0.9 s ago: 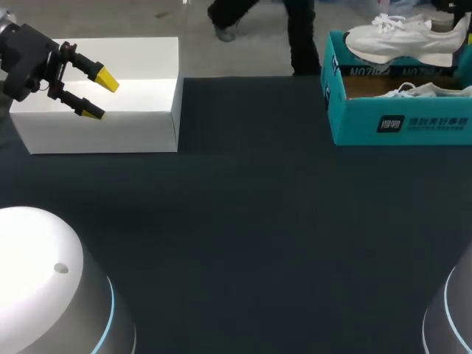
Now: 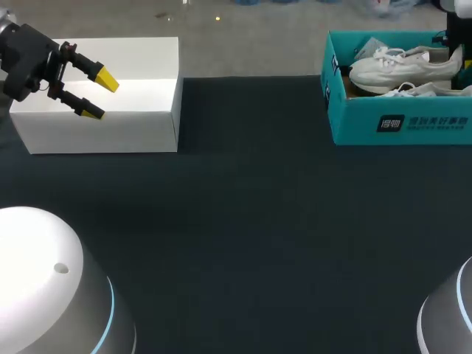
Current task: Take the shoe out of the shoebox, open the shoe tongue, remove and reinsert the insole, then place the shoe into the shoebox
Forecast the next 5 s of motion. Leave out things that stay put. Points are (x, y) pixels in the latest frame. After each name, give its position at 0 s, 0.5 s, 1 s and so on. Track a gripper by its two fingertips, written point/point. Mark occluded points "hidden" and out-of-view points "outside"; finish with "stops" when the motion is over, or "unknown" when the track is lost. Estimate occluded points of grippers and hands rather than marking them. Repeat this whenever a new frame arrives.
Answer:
robot's left gripper: (116, 90)/(104, 115) (116, 90)/(104, 115) (116, 90)/(104, 115) (116, 90)/(104, 115) (116, 90)/(104, 115) (116, 90)/(104, 115) (116, 90)/(104, 115) (116, 90)/(104, 115) (125, 53)/(108, 90) (120, 43)/(106, 83) (117, 40)/(113, 81)
robot's right gripper: (458, 69)/(464, 68) (456, 80)/(461, 80) (446, 74)/(471, 72) (443, 49)/outside (448, 34)/outside (450, 32)/outside (441, 48)/outside (438, 58)/outside stops

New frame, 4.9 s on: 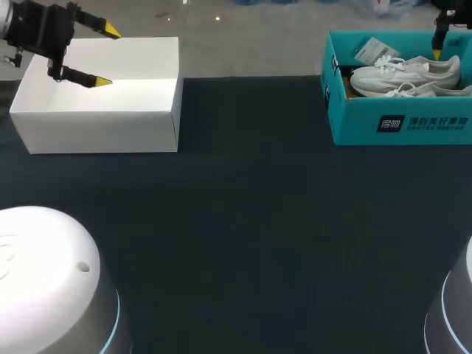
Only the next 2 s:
robot's left gripper: (118, 41)/(111, 81) (119, 33)/(125, 67) (110, 30)/(130, 54) (103, 38)/(134, 50) (97, 47)/(134, 48)
robot's right gripper: (439, 59)/outside (439, 59)/outside (444, 64)/outside (447, 64)/outside (444, 67)/outside

